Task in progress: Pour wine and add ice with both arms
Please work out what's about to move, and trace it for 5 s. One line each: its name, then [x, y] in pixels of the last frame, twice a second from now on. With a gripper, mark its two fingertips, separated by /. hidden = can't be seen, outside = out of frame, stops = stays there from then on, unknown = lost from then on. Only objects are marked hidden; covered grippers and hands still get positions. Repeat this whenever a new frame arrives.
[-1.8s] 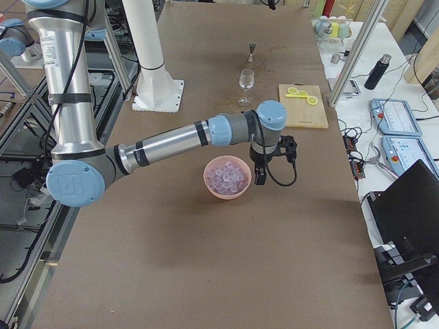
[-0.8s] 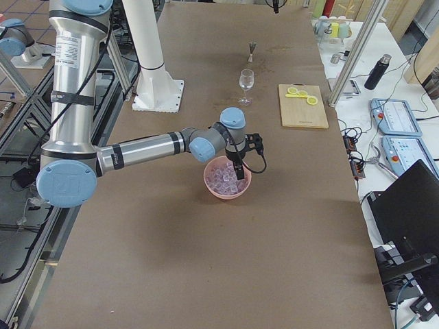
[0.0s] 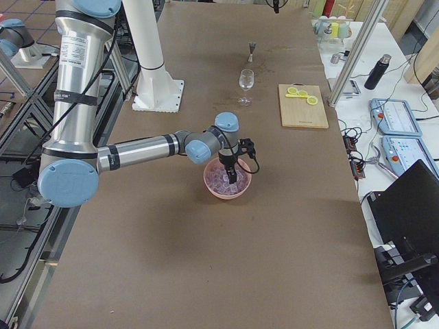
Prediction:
clear ice cube: [231, 181] [231, 179] [233, 168] [242, 140] [246, 113] [247, 89] [247, 83] [246, 77] [246, 71] [246, 73] [246, 78]
robot's left gripper: [277, 3]/[277, 15] [277, 2]/[277, 14] [277, 2]/[277, 14] outside/[278, 12] outside/[278, 6] outside/[271, 5] outside/[269, 2] stops
robot's right gripper: [227, 169]/[232, 184] [227, 174]/[230, 183] [230, 171]/[232, 176] [239, 145]/[241, 150] [250, 109]/[252, 114] [249, 87]/[249, 92] [251, 75]/[251, 79] [252, 67]/[252, 72] [248, 66]/[248, 71] [248, 66]/[248, 71] [249, 59]/[249, 74]

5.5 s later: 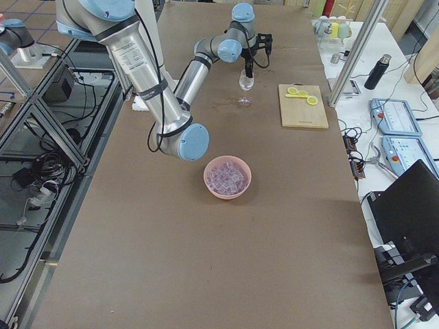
robot's left gripper: outside/[268, 2] outside/[268, 1] outside outside outside stops
robot's right gripper: [251, 63]/[251, 78] [257, 88]/[257, 104] [252, 135]/[256, 152] [252, 171]/[255, 190] [255, 202]/[257, 223] [258, 204]/[260, 227] [260, 200]/[262, 223] [259, 194]/[260, 217] stops

